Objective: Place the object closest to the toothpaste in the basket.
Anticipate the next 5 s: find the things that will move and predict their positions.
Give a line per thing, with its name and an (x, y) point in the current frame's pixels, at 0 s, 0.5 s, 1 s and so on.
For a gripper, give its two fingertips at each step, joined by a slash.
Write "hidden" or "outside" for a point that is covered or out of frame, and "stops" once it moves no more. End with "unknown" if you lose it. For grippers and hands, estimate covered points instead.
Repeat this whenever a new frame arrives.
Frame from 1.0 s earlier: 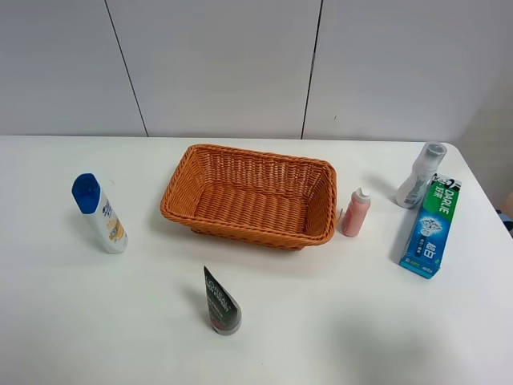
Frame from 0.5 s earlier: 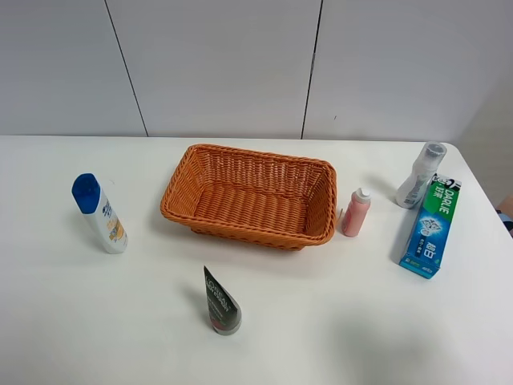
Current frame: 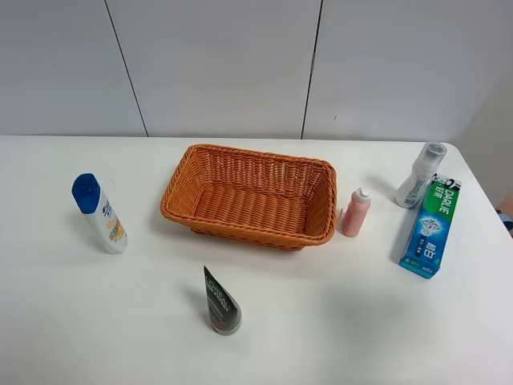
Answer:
white bottle with clear cap: (419, 176) (419, 176) (419, 176) (419, 176) (419, 176) (422, 176) (411, 103) (311, 118) (266, 159) (266, 186) (265, 185)
black robot gripper: outside (460, 199)/(454, 184) (447, 209)/(438, 187) (426, 202)/(418, 180) (405, 196)/(398, 174) (399, 186)/(407, 171) (386, 119)/(394, 99) (288, 133)/(293, 113) (244, 169)/(249, 152) (277, 149)/(273, 130) (351, 64)/(330, 38)

